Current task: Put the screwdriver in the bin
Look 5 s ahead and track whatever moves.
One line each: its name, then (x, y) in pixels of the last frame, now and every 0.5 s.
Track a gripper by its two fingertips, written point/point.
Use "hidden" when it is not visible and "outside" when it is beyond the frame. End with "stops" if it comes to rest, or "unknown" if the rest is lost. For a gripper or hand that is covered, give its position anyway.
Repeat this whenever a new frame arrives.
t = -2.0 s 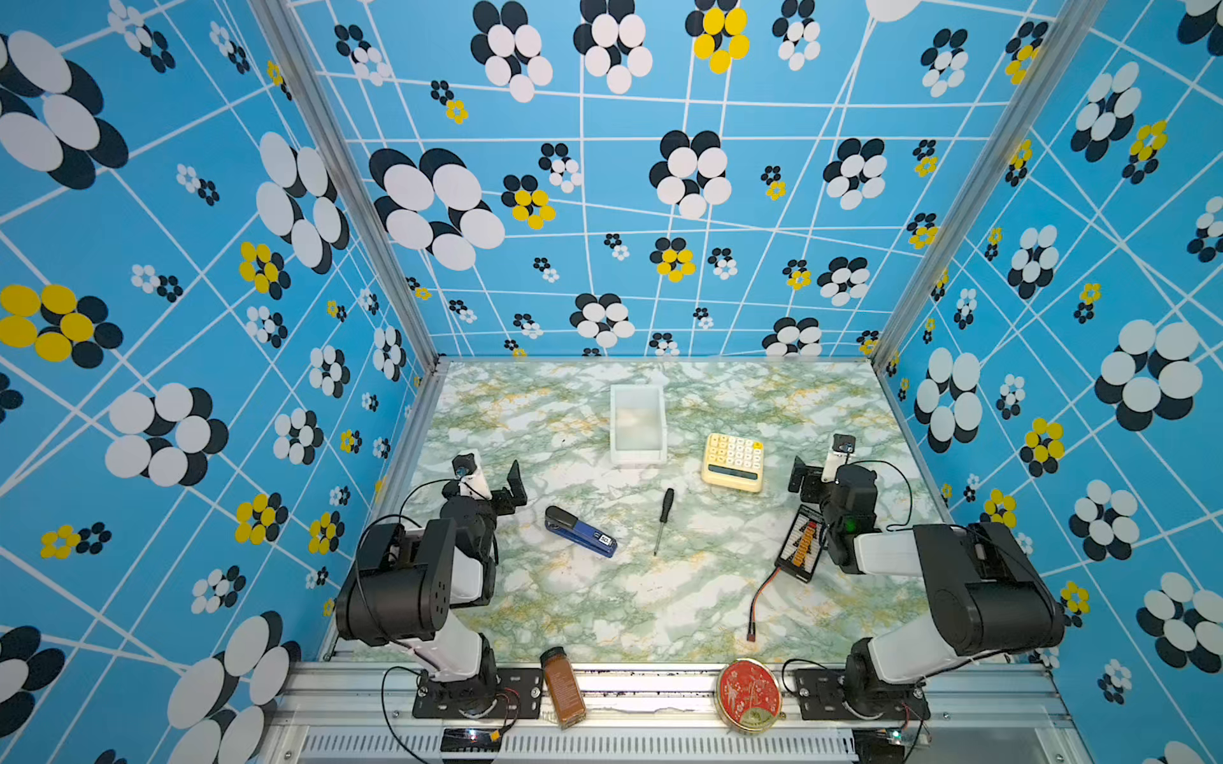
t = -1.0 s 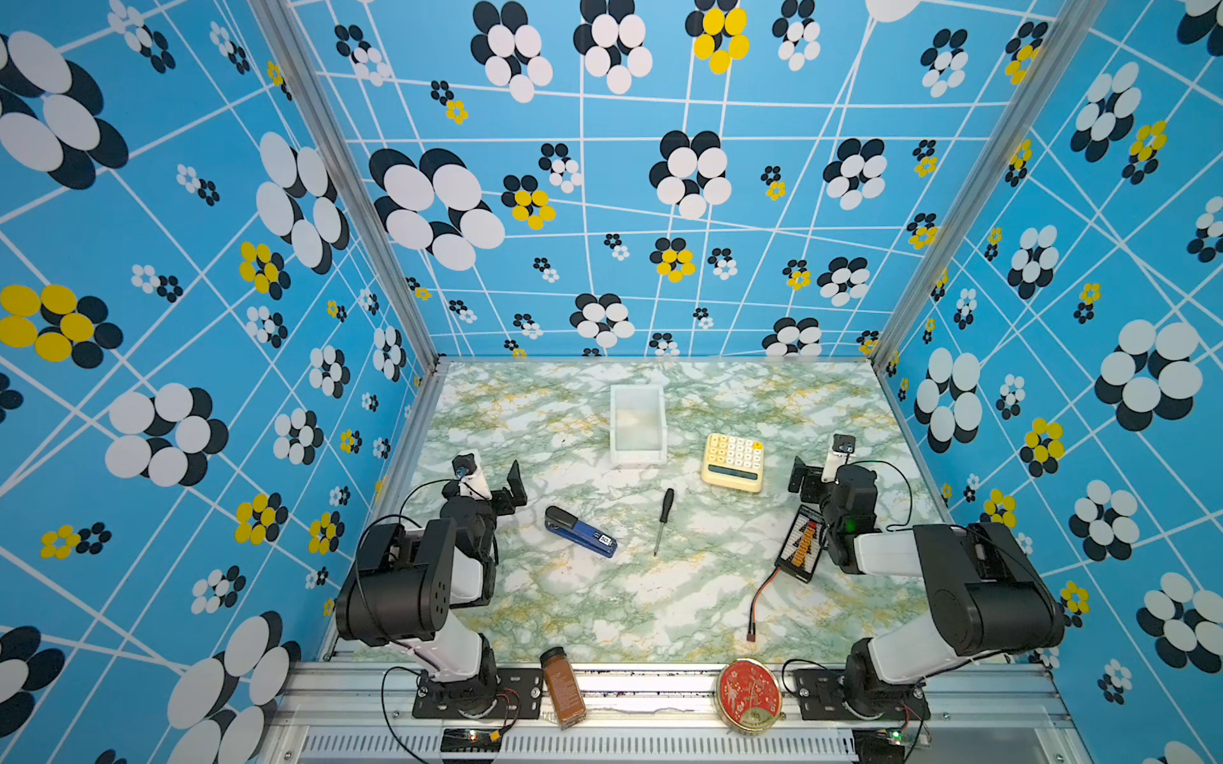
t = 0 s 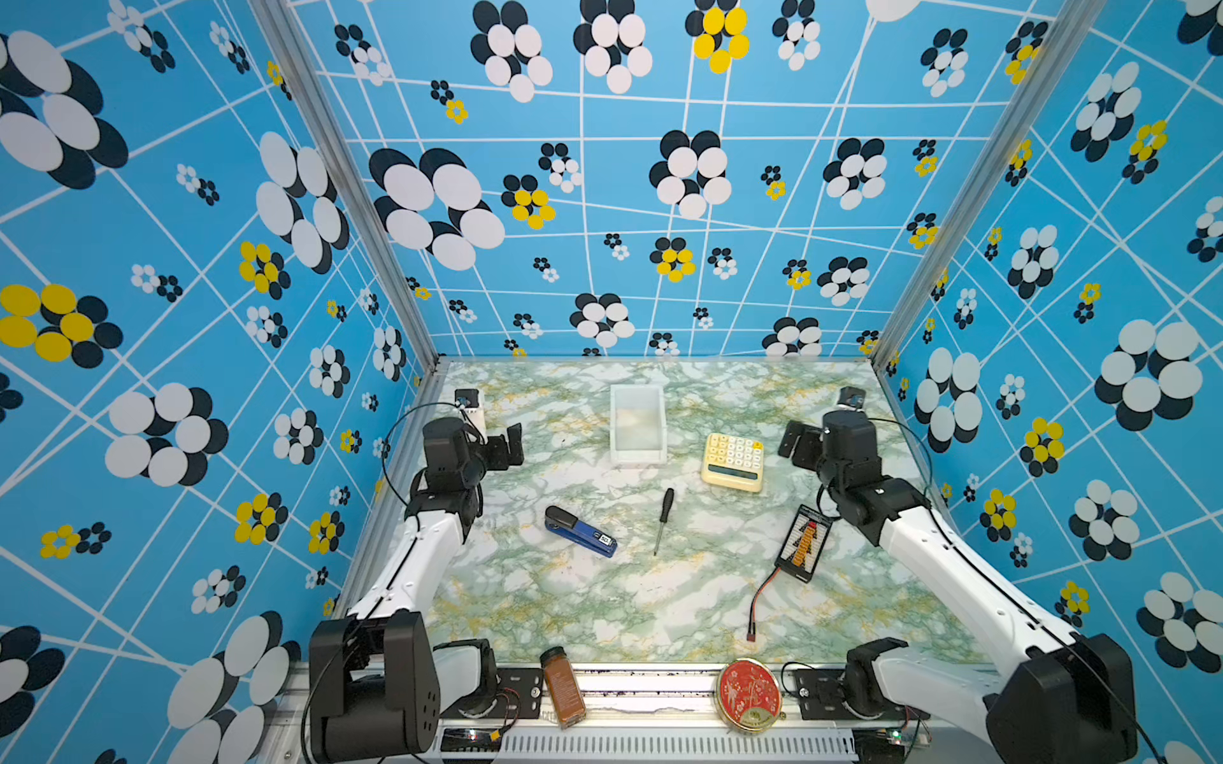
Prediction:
black-handled screwdriver: (663, 516) (663, 516) (663, 516) (663, 516) (663, 516) (664, 516) (666, 516) (667, 511) (640, 453) (639, 420) (638, 409)
robot's left gripper: (471, 427)/(520, 427) (492, 396)/(542, 401) (518, 409)/(564, 417) (513, 408)/(560, 415) (520, 421)/(567, 430) (524, 421)/(571, 432) (527, 420)/(573, 433) (533, 428)/(578, 443) (554, 432)/(595, 452) stops
robot's right gripper: (790, 427)/(840, 441) (684, 492)/(724, 491) (655, 496)/(690, 495) (648, 496)/(681, 495) (652, 503)/(678, 502) (657, 509)/(676, 508) (660, 507)/(669, 506) (660, 505)/(667, 504) (632, 449)/(639, 448) (629, 412)/(636, 411) (631, 404)/(638, 403)

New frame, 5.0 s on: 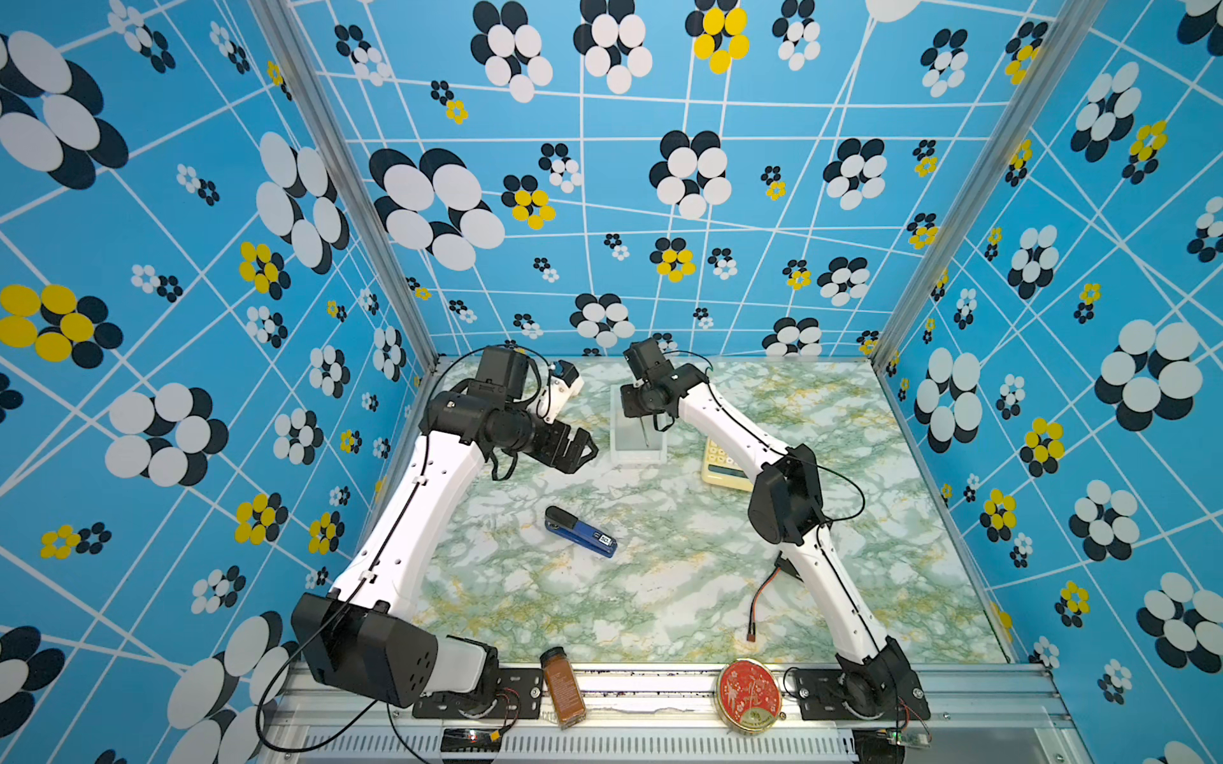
robot's left gripper: (555, 432)/(596, 452) (558, 430)/(598, 451) (559, 429)/(599, 450) (559, 429)/(599, 450) (559, 429)/(599, 450) (559, 427)/(599, 447) (557, 426)/(598, 445) (541, 426)/(585, 441) (493, 436)/(541, 434) (486, 440)/(533, 436) (480, 447)/(527, 443)
robot's right gripper: (632, 402)/(638, 401) (631, 411)/(637, 409) (628, 406)/(634, 404) (628, 415)/(634, 413) (627, 416)/(636, 414) (626, 417)/(638, 413) (637, 382)/(651, 379) (694, 434)/(713, 431) (739, 428)/(766, 429) (765, 409)/(798, 414) (787, 412)/(822, 418)

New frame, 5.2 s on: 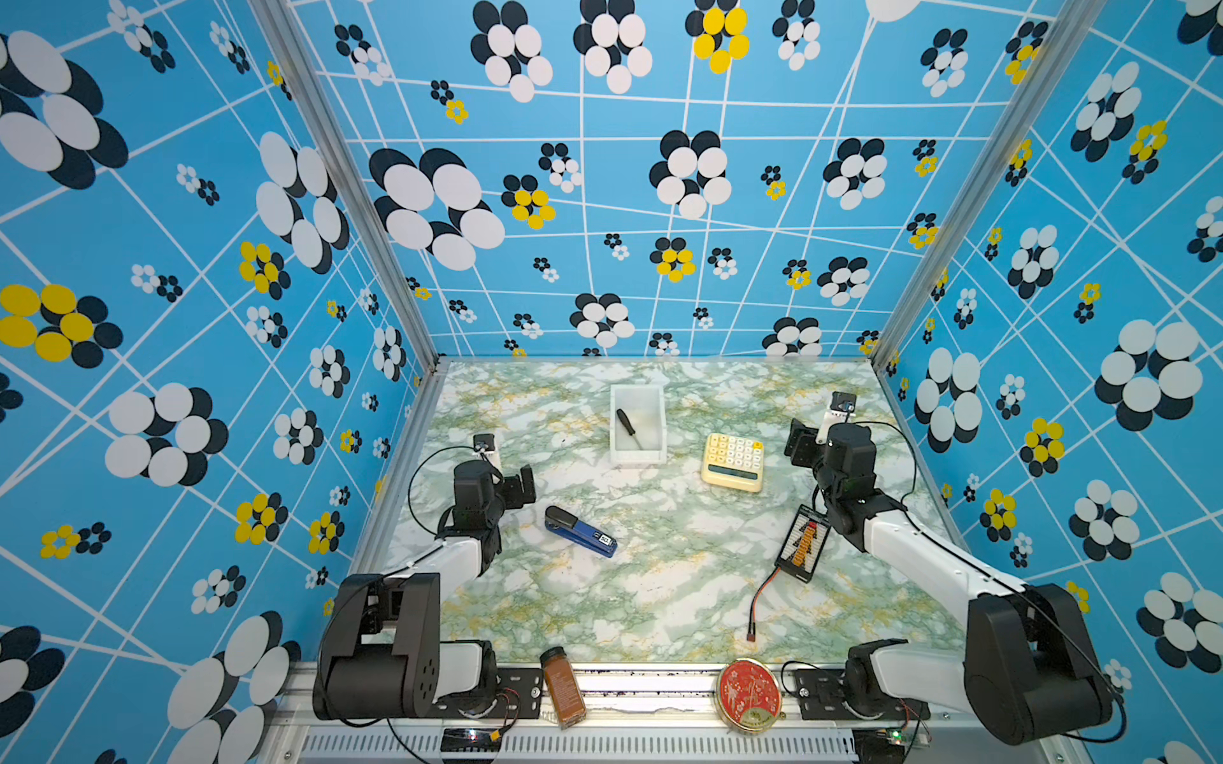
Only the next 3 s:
robot's right gripper: (794, 421)/(831, 427) (809, 458)/(849, 463) (813, 467)/(850, 473) (799, 456)/(845, 461) stops

